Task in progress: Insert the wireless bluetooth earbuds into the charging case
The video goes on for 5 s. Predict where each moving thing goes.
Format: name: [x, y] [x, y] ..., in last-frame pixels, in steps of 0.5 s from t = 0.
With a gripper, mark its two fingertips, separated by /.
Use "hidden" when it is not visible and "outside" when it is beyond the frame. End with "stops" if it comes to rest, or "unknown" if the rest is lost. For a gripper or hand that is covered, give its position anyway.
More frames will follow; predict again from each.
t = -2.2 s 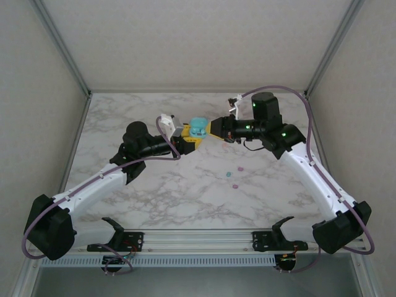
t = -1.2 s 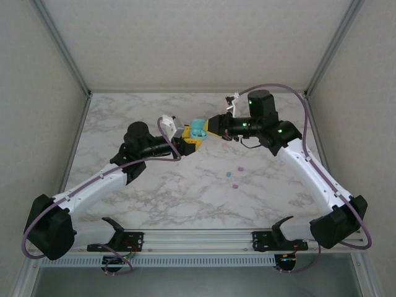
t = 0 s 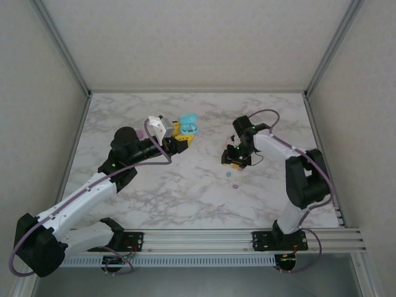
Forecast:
robot's right gripper: [223, 165]/[231, 167] [221, 167]/[229, 169] [223, 173]/[231, 174] [222, 174]/[230, 175] [221, 174]/[229, 172] [223, 179]/[229, 175] [223, 180]/[229, 176] [224, 181]/[229, 177] [226, 180]/[231, 176] stops

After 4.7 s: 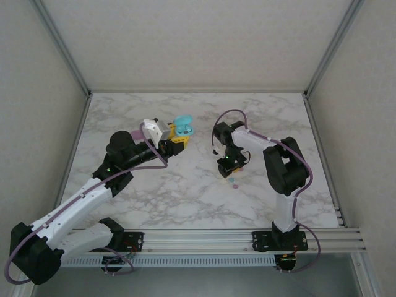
teal charging case: [184, 126] [184, 126] [185, 126] [185, 126] [186, 126] [192, 127] [197, 129] stops
teal earbud: [231, 179] [232, 179] [232, 179] [232, 178] [228, 171] [212, 149] [198, 131] [195, 127] [194, 127] [193, 127] hidden
robot's left gripper: [182, 128]/[187, 135] [182, 128]/[187, 135] [183, 128]/[188, 135] [184, 128]/[189, 135] [184, 128]/[189, 135] [189, 131]/[194, 137] [195, 131]/[199, 138] stops
robot's right gripper: [226, 177]/[233, 173] [226, 179]/[232, 175] [227, 180]/[232, 177] [229, 180]/[233, 178] [222, 169]/[224, 169] [210, 136]/[212, 137] [197, 132]/[198, 133] [195, 128]/[196, 129] stops

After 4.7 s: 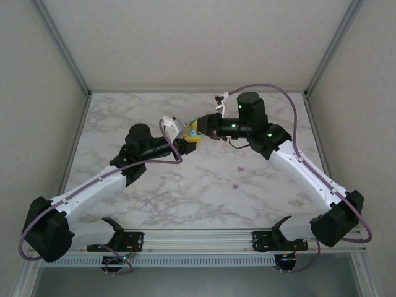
robot's right gripper: [191, 127]/[193, 129] [192, 126]/[194, 128] [193, 127]/[196, 129] [195, 126]/[199, 128] [195, 127]/[198, 129] [195, 127]/[199, 128] [196, 123]/[200, 125] [196, 121]/[200, 123] [195, 123]/[199, 124] [195, 125]/[199, 125] [195, 128]/[200, 129]

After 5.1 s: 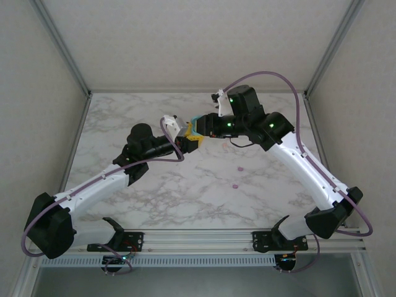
teal charging case: [199, 126] [200, 126] [200, 129] [200, 133] [202, 130] [202, 126] [203, 125] [204, 131] [204, 135] [204, 137] [204, 140]
robot's left gripper: [199, 128]/[203, 135] [199, 128]/[203, 135] [200, 133]/[203, 141] [199, 132]/[203, 140] [200, 128]/[204, 135] [203, 123]/[206, 131] [201, 123]/[207, 135] [165, 124]/[184, 140] [140, 122]/[164, 126] [140, 127]/[164, 131] [137, 129]/[161, 129]
robot's right gripper: [195, 128]/[200, 128] [199, 120]/[206, 121] [201, 107]/[211, 110] [198, 123]/[207, 126] [205, 126]/[212, 134] [200, 124]/[201, 129] [202, 124]/[203, 127] [205, 125]/[208, 129] [195, 127]/[199, 130] [196, 135]/[201, 138] [201, 137]/[210, 141]

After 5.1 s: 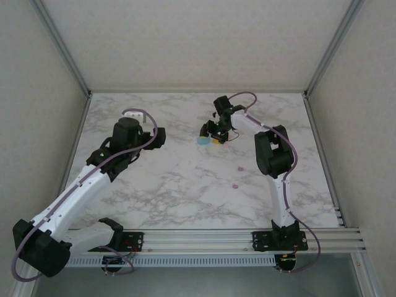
peach-pink charging case: hidden hidden [134, 152] [135, 152] [136, 152] [160, 157] [181, 152] [183, 149] [184, 148] [185, 148] [187, 144]
robot's left gripper: [135, 130]/[159, 129] [126, 144]/[142, 138] [126, 150]/[139, 142] [128, 155]/[139, 145] [133, 155]/[139, 149] [163, 164]/[169, 157] [177, 158]/[181, 150] [181, 154]/[184, 146] [183, 152]/[186, 144] [183, 152]/[186, 143] [172, 147]/[184, 128]
robot's right gripper: [202, 137]/[212, 141] [210, 128]/[222, 131] [218, 141]/[230, 145] [221, 145]/[234, 150] [222, 148]/[234, 152] [219, 156]/[230, 161] [201, 159]/[209, 161] [187, 150]/[194, 153] [182, 151]/[188, 154] [182, 148]/[186, 149] [186, 148]/[189, 149]

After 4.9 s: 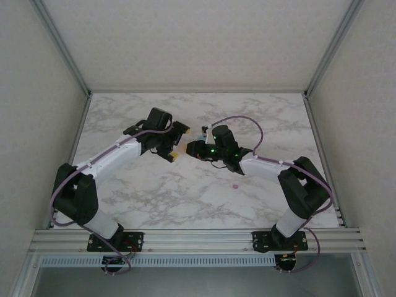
peach-pink charging case: [185, 148] [196, 126] [198, 121] [196, 118] [195, 116] [196, 118] [197, 121] [197, 124] [197, 123] [196, 120] [196, 118]
robot's left gripper: [178, 153]/[187, 133] [150, 117]/[171, 122] [177, 124]/[187, 140] [186, 116]/[194, 131] [192, 113]/[198, 125] [193, 113]/[197, 121] [194, 119]/[197, 127] [194, 122]/[197, 130] [194, 121]/[197, 130] [191, 115]/[196, 128] [192, 111]/[196, 124]
robot's right gripper: [184, 150]/[187, 151] [202, 125]/[203, 128] [202, 122]/[202, 125] [201, 118]/[201, 122] [200, 117]/[200, 121] [200, 116]/[200, 120] [201, 122]/[203, 128] [201, 125]/[203, 130] [200, 126]/[201, 129] [200, 122]/[200, 126] [200, 119]/[200, 122]

